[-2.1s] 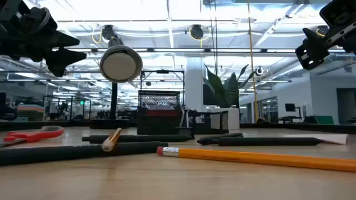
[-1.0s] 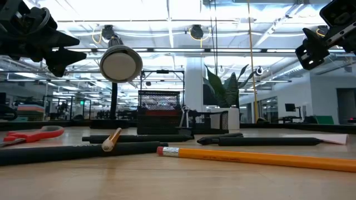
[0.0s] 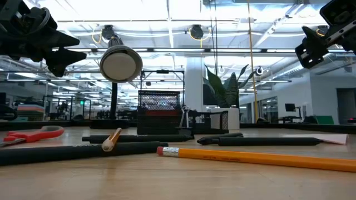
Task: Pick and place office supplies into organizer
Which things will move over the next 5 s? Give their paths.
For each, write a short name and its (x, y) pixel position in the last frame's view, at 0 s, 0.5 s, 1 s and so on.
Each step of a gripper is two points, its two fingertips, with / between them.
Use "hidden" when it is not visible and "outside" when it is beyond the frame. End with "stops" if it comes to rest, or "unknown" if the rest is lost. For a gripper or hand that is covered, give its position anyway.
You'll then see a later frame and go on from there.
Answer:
robot's left gripper: (87, 57)/(79, 44) (87, 57)/(80, 43) (91, 41)/(85, 28) (91, 41)/(85, 27) (91, 42)/(85, 29) stops
robot's right gripper: (342, 1)/(302, 32) (297, 39)/(280, 64) (289, 34)/(272, 62) outside/(261, 14) (294, 6)/(299, 50) (324, 13)/(346, 51) outside outside outside outside outside

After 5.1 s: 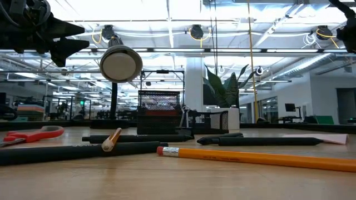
small black stapler: hidden hidden hidden hidden hidden hidden (285, 115) (244, 112) (203, 109) (171, 104) (162, 105)
robot's right gripper: outside outside outside outside outside outside (247, 89)/(248, 89) (209, 92)/(209, 92) (188, 87)/(189, 87) (172, 100)/(172, 100) (168, 109)/(168, 109)

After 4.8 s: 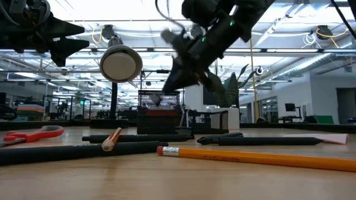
small black stapler: (160, 99) (165, 113) (156, 126) stops
pink sticky note: (317, 138) (317, 138) (317, 138) (317, 138) (317, 138) (318, 138) (320, 138) (320, 139) (322, 139) (326, 138) (328, 138)
robot's left gripper: (91, 43)/(85, 31) (91, 43)/(85, 31) (91, 43)/(85, 31) (91, 43)/(85, 31) (90, 50)/(85, 39) stops
robot's right gripper: (165, 97)/(165, 97) (166, 107)/(169, 108) (161, 87)/(168, 93) (215, 72)/(219, 77) (278, 89)/(294, 96) (292, 117)/(314, 126) (308, 136)/(328, 139) (313, 137)/(328, 139) (319, 138)/(333, 138) (326, 141)/(337, 135) (324, 145)/(334, 136)

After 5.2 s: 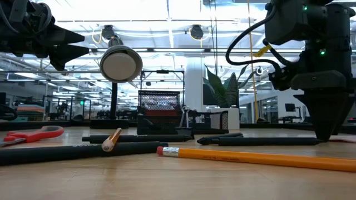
pink sticky note: (328, 138) (329, 138) (329, 138) (330, 138) (331, 137) (330, 136) (329, 134) (293, 120) (245, 104) (221, 97) (208, 94)
robot's right gripper: (326, 145)/(336, 136) (331, 152)/(339, 142) (326, 144)/(335, 136) (321, 133)/(330, 128) (328, 141)/(336, 133) (331, 150)/(342, 144) (326, 148)/(335, 144) (273, 122)/(283, 122) (229, 105)/(235, 109) (203, 93)/(204, 90) (200, 92)/(200, 90)

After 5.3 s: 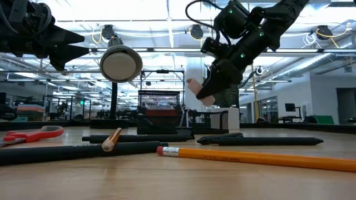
pink sticky note: (201, 92) (199, 98) (198, 103) (203, 123) (206, 128) stops
robot's right gripper: (197, 101)/(197, 98) (198, 110)/(199, 105) (194, 106)/(199, 103) (190, 101)/(195, 99) (195, 97)/(199, 100) (235, 96)/(227, 107) (266, 108)/(256, 120) (293, 126)/(275, 120) (287, 129)/(269, 128) (286, 149)/(267, 139) (297, 147)/(273, 140)

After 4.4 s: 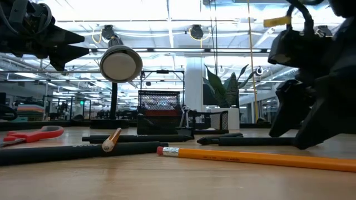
black pen: (268, 142) (268, 142) (268, 142) (268, 142) (268, 142) (267, 142) (264, 141) (263, 140) (261, 140) (264, 141) (260, 128)
robot's right gripper: (286, 149)/(268, 139) (300, 147)/(275, 140) (287, 158)/(266, 148) (287, 162)/(265, 151) (285, 163)/(266, 154) (283, 163)/(269, 156) (282, 163)/(272, 158) (281, 164)/(275, 161) (280, 163)/(278, 162) (279, 154)/(277, 154) (278, 141)/(275, 141)

